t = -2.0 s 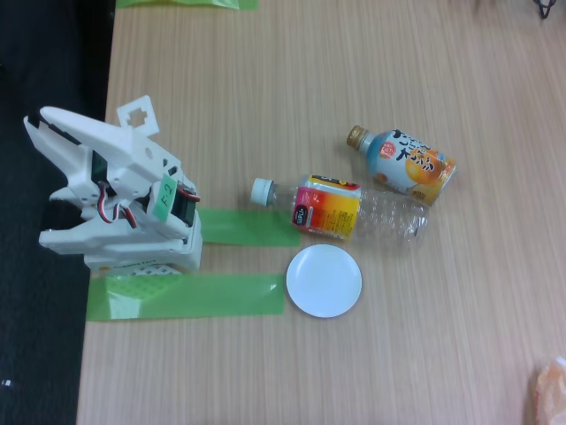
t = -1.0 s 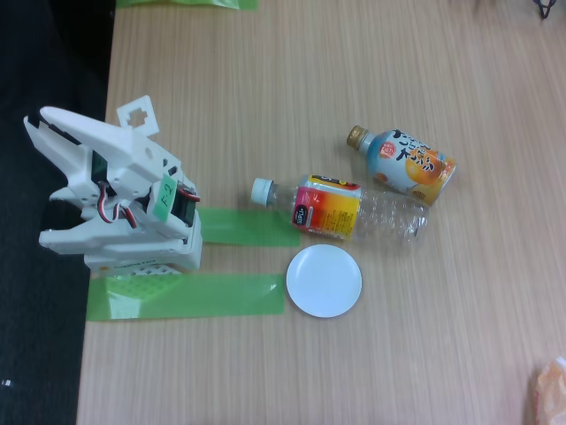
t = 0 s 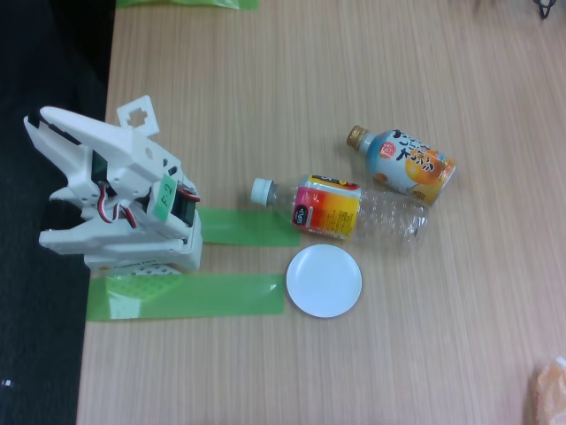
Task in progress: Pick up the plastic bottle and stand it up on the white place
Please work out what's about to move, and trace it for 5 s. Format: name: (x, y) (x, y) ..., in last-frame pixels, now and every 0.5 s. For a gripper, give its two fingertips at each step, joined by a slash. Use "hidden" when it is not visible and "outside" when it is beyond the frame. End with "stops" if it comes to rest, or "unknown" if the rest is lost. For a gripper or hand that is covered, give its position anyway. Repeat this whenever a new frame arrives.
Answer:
gripper: (37, 113)/(32, 115) (76, 76)/(68, 76) (106, 34)/(76, 19) (269, 102)/(252, 35) (308, 133)/(321, 71) (308, 134)/(321, 73) (303, 145)/(320, 87) (302, 144)/(320, 86) (308, 153)/(328, 93) (311, 210)/(336, 164) (272, 188)/(286, 145)

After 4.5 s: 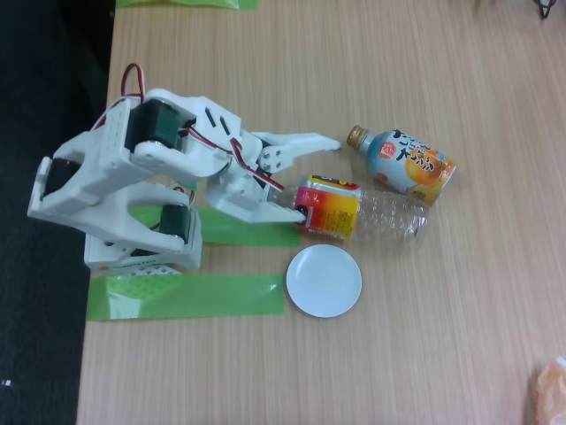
clear plastic bottle with colorful label: (345, 211) (345, 211) (345, 211) (345, 211) (345, 211) (345, 211) (345, 211) (345, 211) (345, 212) (346, 217) (347, 228)
gripper: (311, 210)/(336, 164) (272, 188)/(286, 145) (250, 187)/(255, 147) (265, 206)/(275, 168) (267, 213)/(277, 176) (267, 212)/(276, 175) (260, 214)/(269, 177) (265, 217)/(274, 180) (263, 220)/(271, 183) (262, 221)/(266, 203) (261, 220)/(265, 205)

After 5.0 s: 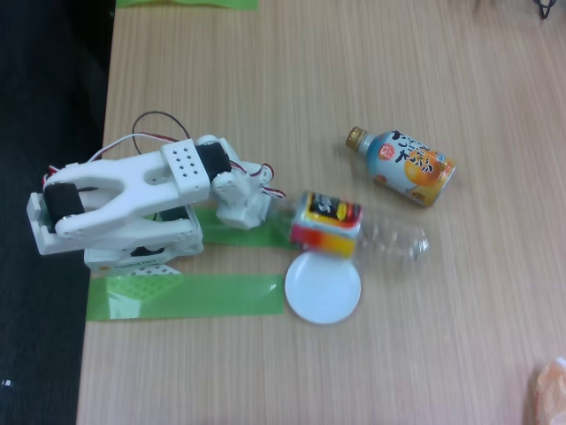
clear plastic bottle with colorful label: (347, 228) (353, 229) (394, 186) (407, 160) (346, 120) (320, 158) (318, 220) (318, 235) (318, 250) (317, 261) (318, 260)
gripper: (261, 220)/(265, 206) (265, 219)/(268, 206) (301, 181)/(303, 167) (329, 77)/(334, 61) outside (331, 78)/(336, 81) (359, 121)/(367, 128) (380, 139)/(385, 148) (341, 187)/(341, 198) (336, 192)/(336, 203) (339, 192)/(339, 203)

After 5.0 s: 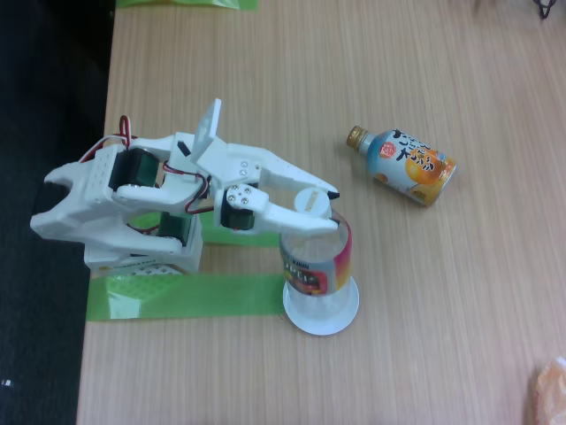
clear plastic bottle with colorful label: (317, 260) (318, 259) (319, 258) (320, 258) (322, 258) (324, 262) (328, 270) (331, 274) stops
gripper: (338, 194)/(339, 205) (339, 187)/(341, 198) (340, 188)/(341, 198) (340, 189)/(342, 199) (349, 195)/(352, 205) (349, 198)/(355, 219) (350, 200)/(357, 224) (349, 218)/(353, 244) (334, 209)/(331, 245) (293, 160)/(280, 189) (291, 179)/(259, 161)

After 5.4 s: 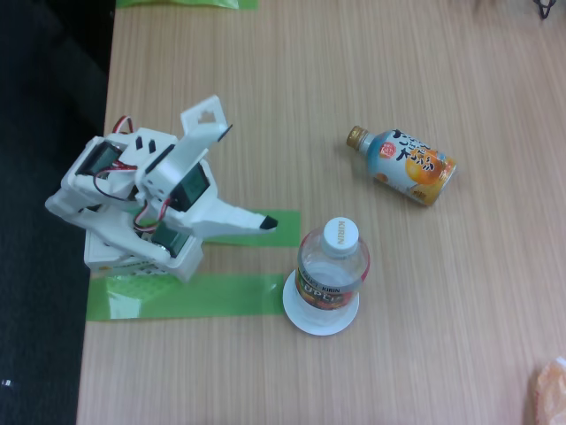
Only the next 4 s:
gripper: (270, 217)/(256, 145) (182, 133)/(152, 66) (162, 88)/(162, 88) (76, 105)/(76, 105) (55, 111)/(55, 111) stops

